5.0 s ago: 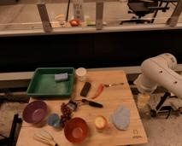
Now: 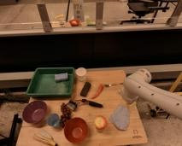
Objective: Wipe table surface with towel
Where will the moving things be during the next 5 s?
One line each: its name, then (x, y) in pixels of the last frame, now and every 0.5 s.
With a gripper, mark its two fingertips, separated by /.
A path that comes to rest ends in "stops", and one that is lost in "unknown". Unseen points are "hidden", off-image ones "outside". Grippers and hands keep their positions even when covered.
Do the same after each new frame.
robot's right gripper: (130, 109)/(117, 92) (130, 109)/(117, 93) (130, 109)/(116, 94) (130, 110)/(117, 95) (131, 111)/(118, 96) (131, 112)/(118, 97) (132, 112)/(118, 98) (132, 113)/(118, 99) (132, 115)/(117, 100) (129, 119)/(115, 105) (129, 122)/(114, 108)

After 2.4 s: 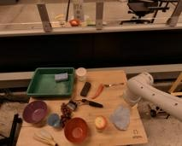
robot's right gripper: (131, 111)/(118, 96) (132, 112)/(118, 97) (132, 113)/(118, 98) (132, 114)/(117, 100) (130, 118)/(115, 104) (129, 122)/(114, 107) (126, 121)/(118, 112) (123, 117)/(122, 116) (125, 116)/(124, 115) (127, 114)/(126, 113) (126, 109)/(125, 108)

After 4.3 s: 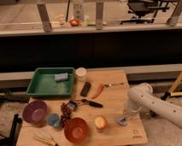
light blue towel: (121, 120) (120, 120) (118, 120) (117, 119) (121, 117) (122, 116) (115, 119) (120, 126) (128, 122) (123, 114) (122, 120)
robot's right gripper: (126, 115)/(125, 114) (128, 110)/(127, 109) (120, 109)/(120, 108) (121, 116)/(120, 115) (132, 116)/(131, 115) (127, 110)/(126, 109) (118, 112)/(117, 112) (124, 123)/(123, 122) (132, 116)/(131, 115) (127, 108)/(126, 107) (122, 113)/(121, 112)

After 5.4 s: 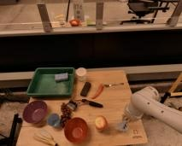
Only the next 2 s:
light blue towel: (122, 126) (129, 121) (122, 116) (121, 123) (121, 126)
robot's right gripper: (126, 119)/(124, 118) (132, 115)/(131, 114) (124, 109)/(123, 108) (121, 114)/(120, 113) (127, 119)/(126, 118)

